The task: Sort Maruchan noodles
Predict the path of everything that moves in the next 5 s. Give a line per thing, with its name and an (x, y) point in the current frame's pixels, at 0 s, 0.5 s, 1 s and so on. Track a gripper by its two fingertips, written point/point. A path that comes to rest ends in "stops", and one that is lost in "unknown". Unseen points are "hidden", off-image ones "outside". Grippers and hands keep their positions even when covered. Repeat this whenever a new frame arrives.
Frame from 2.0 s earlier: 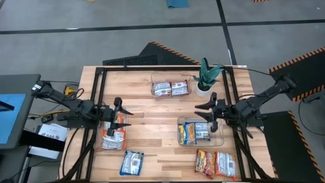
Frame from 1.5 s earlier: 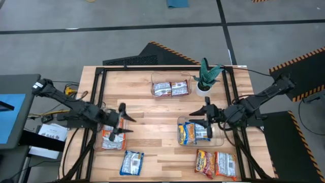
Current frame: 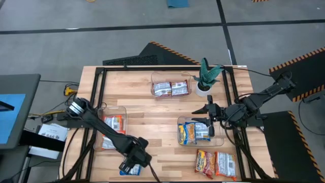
blue noodle packet: (132, 163) (132, 163) (140, 155) (141, 154) (142, 154) (143, 151) (148, 142) (169, 133) (185, 132) (191, 134) (198, 136)
robot's left gripper: (140, 156)/(135, 163) (139, 154)/(135, 159) (146, 149)/(146, 149) (149, 145)/(149, 145) (144, 138)/(143, 147) (141, 140)/(141, 149) (144, 136)/(144, 136) (167, 124)/(167, 124) (192, 125)/(192, 125) (200, 124)/(200, 125) (204, 126)/(200, 135)
robot's right gripper: (192, 119)/(192, 113) (191, 120)/(191, 115) (190, 122)/(190, 116) (190, 122)/(190, 116) (190, 122)/(190, 116) (190, 122)/(190, 116) (190, 122)/(190, 116) (189, 121)/(189, 115) (198, 116)/(197, 110) stops

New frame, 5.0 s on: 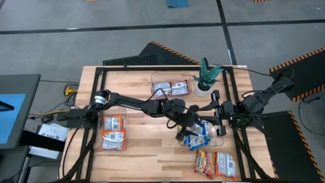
robot's left gripper: (204, 126)/(200, 135) (198, 121)/(195, 129) (180, 120)/(175, 129) (157, 126)/(153, 136) (148, 118)/(147, 129) (148, 118)/(148, 128) (148, 118)/(148, 128) (148, 118)/(147, 128) (148, 118)/(147, 128) (146, 120)/(144, 130) (129, 110)/(128, 120)
robot's right gripper: (198, 117)/(197, 110) (198, 117)/(197, 110) (197, 121)/(196, 115) (200, 150)/(200, 150) (197, 152)/(197, 152) (200, 140)/(200, 140) (195, 145)/(195, 144) (192, 142)/(192, 141) stops

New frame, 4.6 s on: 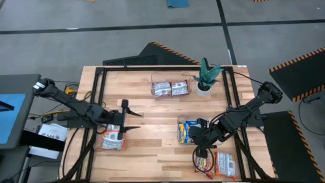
robot's left gripper: (143, 117)/(142, 127) (128, 111)/(126, 121) (128, 111)/(127, 121) (128, 111)/(127, 121) (128, 111)/(127, 121) (129, 110)/(127, 120) stops
robot's right gripper: (192, 142)/(192, 141) (191, 141)/(191, 140) (190, 137)/(190, 137) (190, 138)/(190, 137) (190, 137)/(190, 136) (187, 131)/(187, 130) (184, 124)/(184, 124) (202, 146)/(203, 145) (217, 166)/(218, 165) (209, 166)/(213, 162) (208, 168)/(213, 164)

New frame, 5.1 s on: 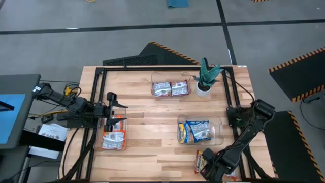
red noodle packet: (205, 164) (202, 167) (196, 157) (184, 128) (172, 100) (165, 84) (167, 85) stops
robot's right gripper: (209, 169)/(214, 164) (211, 164)/(211, 164) (201, 170)/(201, 170) (177, 138)/(177, 138) (172, 87)/(172, 87) (170, 83)/(170, 83) (166, 83)/(167, 80) (165, 79)/(169, 74) (163, 86)/(166, 80) (170, 98)/(171, 91) (205, 127)/(207, 121)

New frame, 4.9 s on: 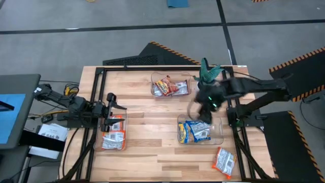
orange noodle packet: (224, 163) (224, 163) (224, 163) (224, 163) (225, 163) (202, 166) (152, 143) (134, 132) (125, 125) (116, 118) (116, 120)
robot's right gripper: (196, 119)/(198, 113) (230, 154)/(235, 149) (225, 168)/(231, 162) (221, 169)/(226, 164) (223, 167)/(225, 165) (208, 177)/(208, 177) (154, 148)/(154, 148) (135, 134)/(135, 133) (127, 129)/(127, 129) (121, 120)/(121, 120) (119, 122)/(119, 119)

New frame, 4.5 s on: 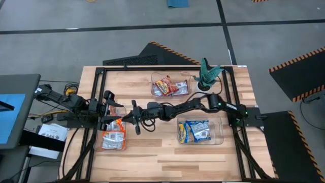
robot's left gripper: (123, 107)/(122, 117) (124, 107)/(122, 116) (124, 104)/(123, 113) (126, 106)/(125, 116) (132, 112)/(132, 113) (129, 115)/(129, 115) (123, 115)/(123, 115) (125, 116)/(125, 116) (125, 114)/(125, 114) (126, 112)/(126, 112) (128, 111)/(128, 111)
robot's right gripper: (121, 120)/(121, 120) (119, 122)/(119, 119) (127, 124)/(126, 114) (159, 122)/(159, 111) (171, 114)/(171, 108) (181, 106)/(181, 105) (187, 107)/(187, 107) (197, 112)/(197, 112) (198, 109)/(198, 109) (199, 112)/(199, 112) (201, 116)/(201, 116)

